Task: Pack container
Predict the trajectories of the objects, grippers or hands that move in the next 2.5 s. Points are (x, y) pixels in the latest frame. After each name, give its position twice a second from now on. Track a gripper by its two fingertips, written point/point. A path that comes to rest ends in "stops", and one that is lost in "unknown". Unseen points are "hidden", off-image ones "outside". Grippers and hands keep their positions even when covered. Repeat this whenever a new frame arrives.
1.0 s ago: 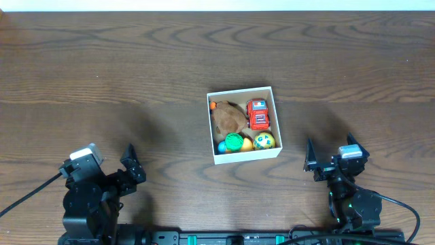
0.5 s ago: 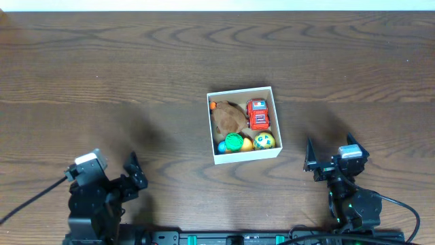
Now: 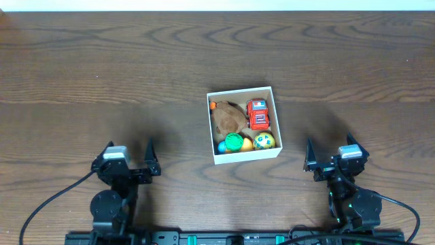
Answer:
robot's left gripper: (112, 143)/(149, 141) (120, 137)/(157, 140) stops

